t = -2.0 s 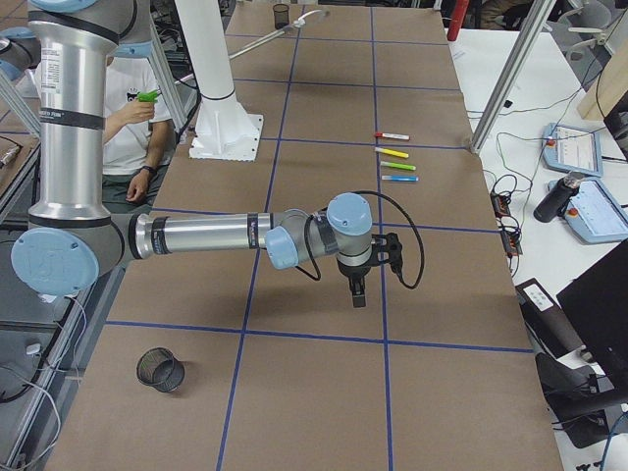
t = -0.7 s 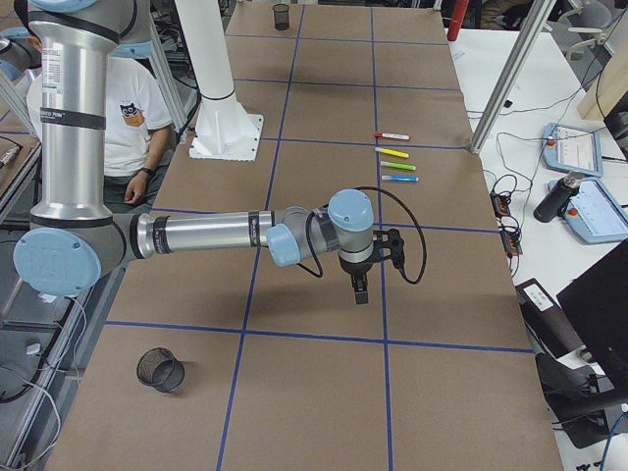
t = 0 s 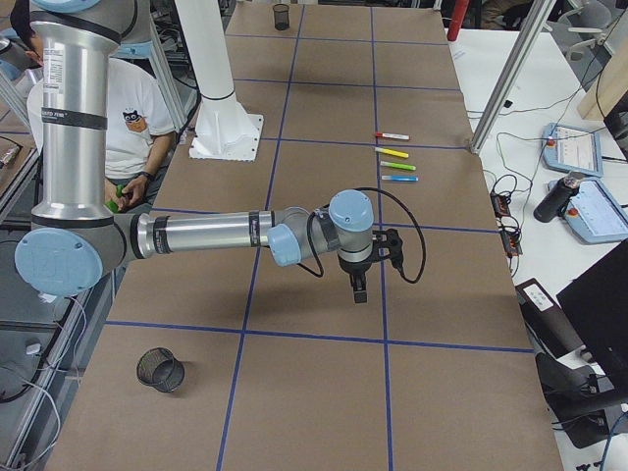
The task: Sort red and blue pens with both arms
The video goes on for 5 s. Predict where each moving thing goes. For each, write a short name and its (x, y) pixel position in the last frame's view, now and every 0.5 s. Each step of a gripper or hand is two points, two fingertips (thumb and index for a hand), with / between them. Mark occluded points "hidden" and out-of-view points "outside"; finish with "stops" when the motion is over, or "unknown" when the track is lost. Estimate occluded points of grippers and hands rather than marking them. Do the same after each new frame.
white pen with red cap: (391, 136) (391, 136) (391, 136) (391, 136) (391, 136) (391, 136) (391, 136) (391, 136) (391, 131) (391, 125) (391, 119)
green-handled reacher tool: (113, 245) (110, 253) stops
robot's left gripper: outside (356, 11)/(352, 18) (365, 44)/(362, 50) (368, 79)/(366, 88) (380, 108)/(376, 118) (382, 123)/(378, 133) (383, 129)/(379, 139) (382, 132)/(379, 139) (380, 135)/(380, 138) (380, 128)/(380, 131) (376, 94)/(376, 95)
robot's right gripper: (355, 266)/(360, 297) (353, 264)/(359, 294) (354, 260)/(361, 290) (354, 258)/(361, 288) (353, 254)/(361, 283) stops

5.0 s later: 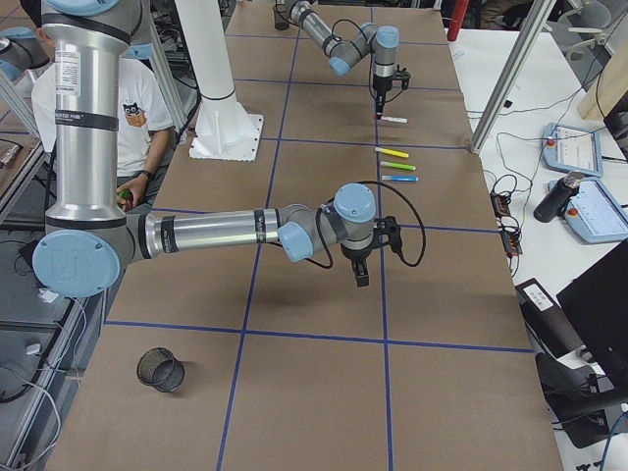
hand on the right: (117, 190)/(127, 204) (118, 192)/(125, 205) (119, 193)/(124, 205) (120, 194)/(123, 206) (124, 200)/(128, 208) stops
robot's left gripper: (376, 94)/(376, 96) (375, 56)/(375, 57) (356, 22)/(357, 24) (330, 2)/(330, 4) outside outside outside outside outside outside outside

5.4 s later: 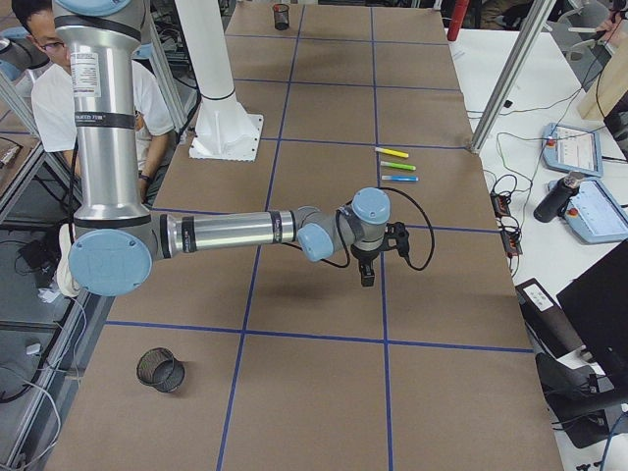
blue pen: (399, 179) (399, 179) (399, 179) (399, 179) (399, 179) (399, 179) (399, 179) (402, 182) (405, 187) (405, 198) (367, 269)
robot's right gripper: (361, 253)/(365, 281) (364, 238)/(366, 265) (371, 201)/(374, 225) (371, 178)/(372, 198) (381, 170)/(380, 188) (388, 169)/(387, 184) (387, 172)/(387, 183) (387, 177)/(387, 180) (391, 180)/(391, 184) (398, 213)/(397, 217) (374, 274)/(374, 279)

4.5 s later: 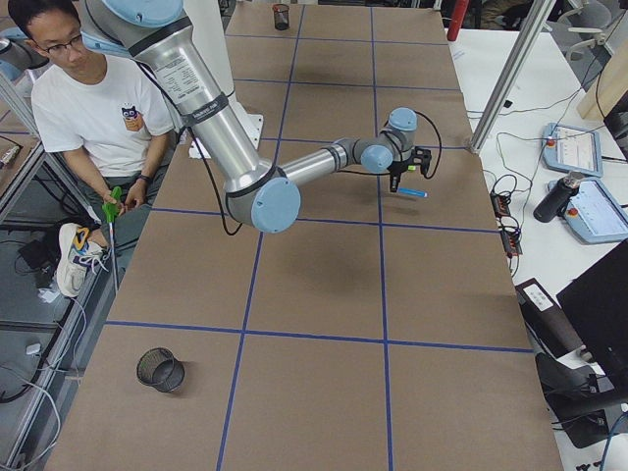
blue pen: (408, 191) (371, 262) (330, 328) (260, 346) (218, 353) (189, 355) (165, 357) (141, 359) (147, 363) (153, 367) (158, 370)
robot's right gripper: (398, 208)/(397, 212) (379, 268)/(379, 273) (311, 327)/(311, 332) (236, 348)/(235, 354) (198, 347)/(198, 354) (161, 338)/(159, 345) (128, 342)/(125, 349) (127, 350)/(124, 357) (140, 348)/(130, 367) (195, 341)/(183, 380) (255, 353)/(254, 391)

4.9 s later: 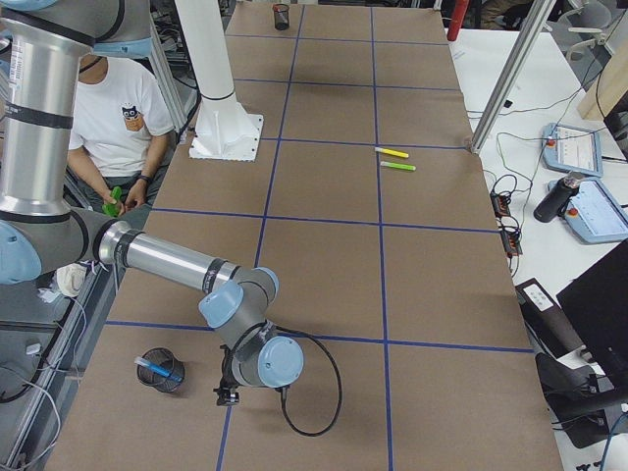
robot's right gripper: (239, 351)/(236, 390) (294, 350)/(298, 388) (338, 310)/(343, 345) (362, 268)/(366, 300) (367, 246)/(373, 275) (366, 254)/(376, 283) (365, 256)/(374, 286) (364, 245)/(371, 277) (361, 237)/(369, 268) (360, 240)/(368, 271) (358, 242)/(365, 273)

